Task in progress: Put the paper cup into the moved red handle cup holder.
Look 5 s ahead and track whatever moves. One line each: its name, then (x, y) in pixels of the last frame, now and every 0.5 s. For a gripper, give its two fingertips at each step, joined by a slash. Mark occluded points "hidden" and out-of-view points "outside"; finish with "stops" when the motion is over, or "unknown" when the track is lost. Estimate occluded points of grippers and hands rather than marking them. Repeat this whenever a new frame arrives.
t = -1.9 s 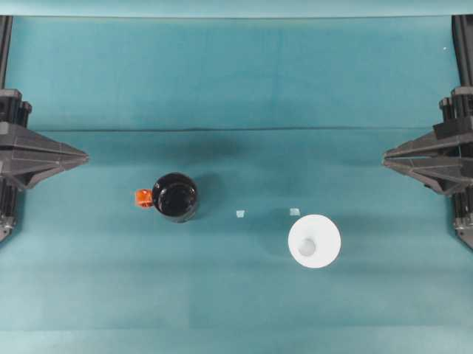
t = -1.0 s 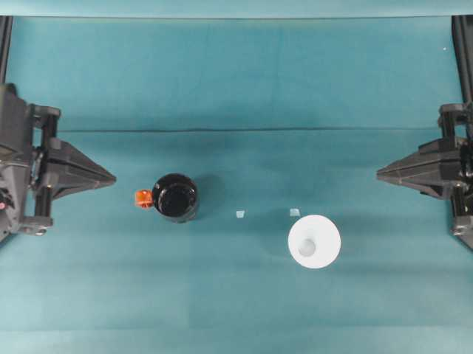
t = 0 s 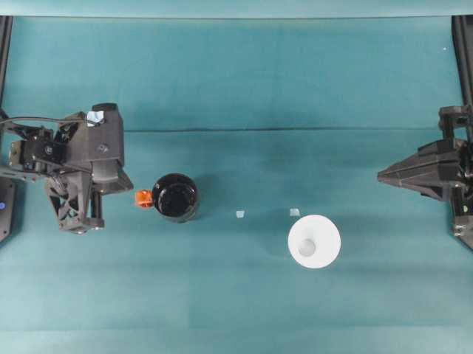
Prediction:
black cup holder with red handle: (171, 198) (171, 198) (171, 198) (171, 198) (171, 198) (171, 195) (173, 191) (189, 176) (228, 187) (239, 199) (236, 206)
robot's left gripper: (133, 187)/(133, 188) (131, 164)/(133, 206) (144, 169)/(146, 216) (147, 177)/(149, 222) (148, 175)/(150, 220) (148, 190)/(149, 203) (148, 190)/(148, 203) (163, 169)/(163, 183) (203, 179)/(203, 194) (215, 190)/(214, 204) (213, 197)/(213, 211)

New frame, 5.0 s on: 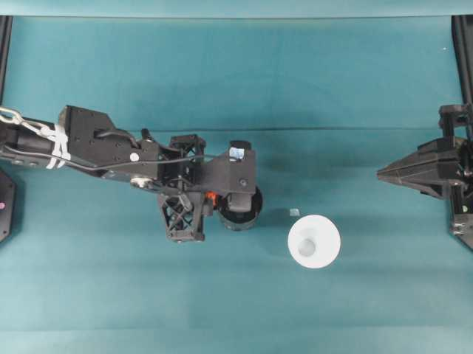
robot's left gripper: (213, 197)/(213, 211) (214, 199)/(214, 212) (216, 197)/(216, 210) (216, 181)/(215, 224) (186, 178)/(182, 225) (153, 177)/(148, 225) (147, 176)/(142, 224) (147, 176)/(143, 224) (147, 176)/(143, 223) (149, 176)/(145, 223) (151, 174)/(147, 222)
robot's right gripper: (382, 173)/(382, 173) (382, 174)/(382, 174) (383, 174)/(383, 174) (384, 173)/(384, 173) (387, 169)/(387, 168) (373, 191)/(379, 149) (331, 225)/(344, 177) (311, 241)/(323, 194) (308, 244)/(321, 198) (311, 231)/(318, 207) (315, 221)/(315, 221)

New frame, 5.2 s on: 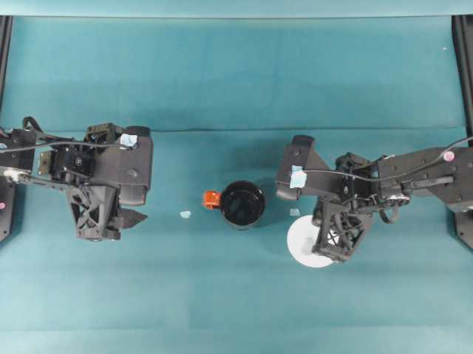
white paper cup: (313, 240) (312, 200) (287, 201) (262, 203) (242, 203) stops
robot's left gripper: (151, 174)/(146, 222) (150, 174)/(146, 222) (150, 174)/(147, 222) (150, 175)/(146, 222) (150, 175)/(147, 222) (151, 175)/(147, 222) (150, 175)/(146, 223) (146, 175)/(142, 222) (163, 166)/(158, 217) (158, 150)/(153, 206) (158, 141)/(154, 198)
robot's right gripper: (317, 221)/(317, 221) (313, 172)/(313, 172) (263, 170)/(263, 169) (248, 174)/(248, 174) (247, 181)/(247, 181) (244, 193)/(251, 172) (240, 203)/(253, 158) (253, 183)/(262, 129) (302, 188)/(304, 128) (341, 191)/(341, 130) (367, 190)/(365, 127)

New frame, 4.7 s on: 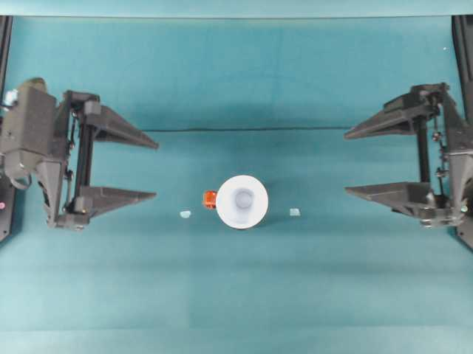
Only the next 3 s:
robot's right gripper: (349, 192)/(348, 131) (376, 190)/(372, 127) (388, 193)/(383, 132) (398, 195)/(392, 137) stops

